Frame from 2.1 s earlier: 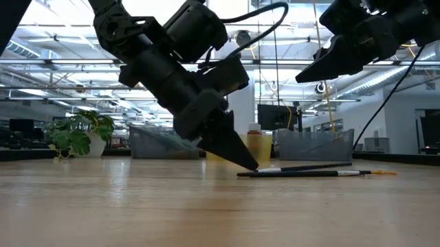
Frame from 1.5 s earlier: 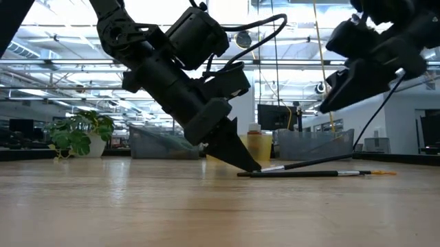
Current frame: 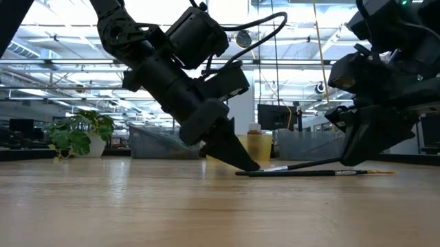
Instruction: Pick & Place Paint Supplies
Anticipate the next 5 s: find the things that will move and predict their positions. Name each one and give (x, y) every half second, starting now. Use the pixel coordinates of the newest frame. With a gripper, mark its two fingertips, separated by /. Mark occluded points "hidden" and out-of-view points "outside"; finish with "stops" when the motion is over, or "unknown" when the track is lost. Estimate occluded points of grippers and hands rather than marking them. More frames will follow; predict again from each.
black paintbrush with silver ferrule: (303, 165) (293, 103) (304, 109) (309, 139) hidden hidden hidden hidden hidden hidden hidden
thin orange-tipped paintbrush: (309, 172) (309, 172) (309, 172) (309, 172) (309, 172) (309, 172) (309, 172) (306, 172) (300, 171) stops
robot's left gripper: (244, 175)/(245, 178) (251, 46)/(251, 40) (251, 61)/(252, 56) (250, 71)/(251, 67) (251, 68)/(252, 62) (245, 167)/(246, 170) (250, 160)/(251, 161) (248, 171)/(249, 173) (243, 172)/(246, 175) stops
robot's right gripper: (340, 167)/(340, 167) (317, 101)/(317, 101) (321, 109)/(321, 109) (322, 121)/(324, 120) (307, 115)/(309, 118) (289, 75)/(287, 80) (290, 70)/(287, 75) (290, 70)/(287, 75) (320, 105)/(314, 110) (343, 154)/(334, 152) (342, 169)/(334, 167)

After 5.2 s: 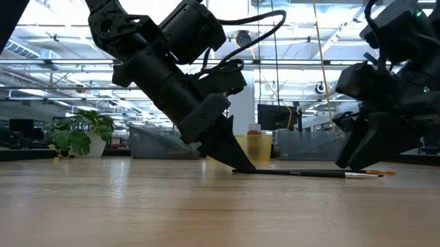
thin orange-tipped paintbrush: (300, 171) (300, 171) (299, 171) (294, 171) (294, 171) (294, 171) (289, 171) (284, 170) stops
orange-tipped black paintbrush: (320, 172) (337, 174) (338, 174) stops
robot's left gripper: (243, 172)/(245, 175) (243, 173)/(245, 175) (243, 173)/(245, 175) (243, 173)/(245, 175) (243, 173)/(245, 175) (243, 173)/(245, 175) (243, 173)/(245, 175) (243, 173)/(245, 175) (241, 160)/(244, 161) (235, 171)/(240, 172) (228, 171)/(235, 171)
robot's right gripper: (345, 171)/(336, 169) (343, 180)/(334, 177) (346, 174)/(337, 171) (340, 169)/(332, 167) (344, 171)/(335, 169) (337, 161)/(328, 161) (340, 172)/(331, 171) (339, 183)/(331, 180) (332, 167)/(323, 167) (330, 164)/(321, 164) (320, 161)/(314, 161)

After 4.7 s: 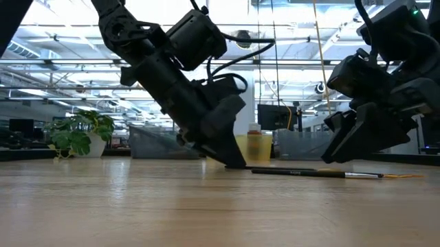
robot's right gripper: (329, 164)/(321, 164) (318, 161)/(312, 160) (322, 169)/(316, 166) (317, 174)/(313, 171) (316, 173)/(312, 170) (316, 171)/(311, 169) (320, 161)/(311, 160) (322, 180)/(321, 179) (309, 168)/(309, 168) (306, 166)/(306, 166) (313, 173)/(313, 173)

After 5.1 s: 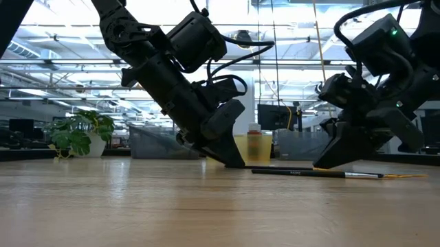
thin orange-tipped paintbrush: (282, 168) (282, 168) (282, 168) (282, 168) (282, 168) (282, 168) (282, 167) (282, 167) (280, 167) (277, 167) (274, 164)
robot's left gripper: (227, 172)/(234, 173) (227, 172)/(233, 173) (226, 172)/(233, 173) (226, 172)/(233, 173) (226, 172)/(233, 173) (236, 143)/(240, 144) (240, 150)/(241, 151) (239, 167)/(239, 170) (227, 186)/(227, 187) (230, 179)/(229, 179) (233, 164)/(233, 164)
robot's right gripper: (315, 175)/(315, 175) (310, 165)/(310, 165) (313, 168)/(313, 168) (315, 169)/(315, 169) (322, 176)/(322, 176) (326, 180)/(326, 180) (328, 182)/(328, 182) (328, 182)/(328, 182) (328, 183)/(328, 183) (318, 170)/(318, 170) (323, 145)/(323, 145)

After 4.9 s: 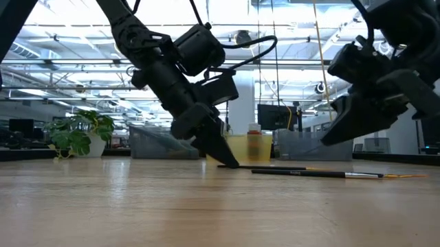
thin orange-tipped paintbrush: (274, 167) (273, 156) (269, 169) (269, 169) (264, 169) (282, 155) (299, 131) (306, 127) (311, 136) (317, 145) (318, 147)
robot's left gripper: (232, 168)/(232, 168) (241, 127)/(241, 127) (241, 122)/(241, 123) (234, 129)/(234, 129) (234, 129)/(234, 129) (234, 129)/(234, 129) (237, 127)/(237, 127) (239, 124)/(239, 124) (241, 123)/(241, 123) (241, 123)/(241, 123) (248, 114)/(248, 114)
robot's right gripper: (319, 147)/(319, 147) (338, 160)/(338, 160) (312, 112)/(307, 119) (299, 191)/(295, 186) (317, 223)/(317, 223) (289, 164)/(289, 164) (297, 138)/(297, 138) (294, 97)/(294, 97) (312, 119)/(312, 119) (295, 106)/(295, 106) outside

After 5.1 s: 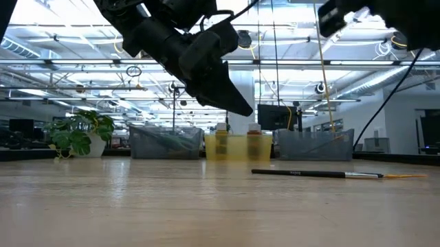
orange-tipped black paintbrush: (342, 174) (342, 174) (342, 174) (329, 159) (318, 143) (314, 123) (312, 113) (316, 133) (319, 146) stops
robot's left gripper: (250, 111)/(251, 111) (250, 111)/(251, 109) (249, 112)/(250, 110) (249, 111)/(250, 108) (250, 110)/(251, 107) (249, 111)/(250, 108) (250, 110)/(251, 107) (250, 109)/(251, 107) (249, 110)/(249, 107) (251, 149)/(251, 148) (253, 151)/(253, 150)
robot's right gripper: outside (417, 108)/(393, 117) (437, 200)/(413, 194) outside (372, 143)/(372, 143) (336, 104)/(336, 104) (341, 109)/(341, 109) (333, 121)/(333, 121) (318, 118)/(322, 118) (319, 86)/(315, 94) (359, 130)/(358, 130)

